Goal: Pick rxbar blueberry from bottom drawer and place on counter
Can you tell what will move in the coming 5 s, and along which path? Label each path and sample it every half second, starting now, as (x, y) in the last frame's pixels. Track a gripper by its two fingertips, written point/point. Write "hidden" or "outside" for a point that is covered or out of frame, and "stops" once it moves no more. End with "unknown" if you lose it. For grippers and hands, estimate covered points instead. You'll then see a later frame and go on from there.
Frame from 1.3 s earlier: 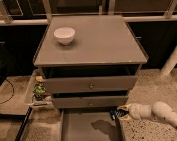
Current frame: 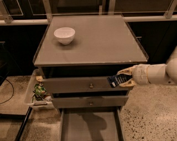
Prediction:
dark blue rxbar blueberry bar: (120, 80) (118, 81) (114, 80) (109, 66) (106, 49) (104, 47) (100, 42) (100, 39) (99, 36) (105, 40) (107, 43)
robot gripper: (117, 74)/(119, 85) (115, 75)/(118, 87) (111, 74)/(114, 85) (106, 59)/(109, 71) (103, 40)/(107, 55) (101, 39)/(105, 53) (99, 34)/(101, 48) (98, 30)/(101, 45) (98, 27)/(100, 42) (103, 32)/(105, 45) (106, 36)/(107, 48)

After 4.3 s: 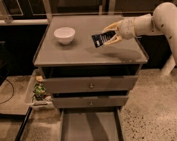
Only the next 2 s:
dark blue rxbar blueberry bar: (104, 39) (106, 42) (107, 43) (107, 43) (108, 45)
robot gripper: (102, 30)/(104, 44) (105, 34)/(106, 47) (106, 36)/(107, 48) (106, 34)/(107, 48) (105, 31)/(107, 47)

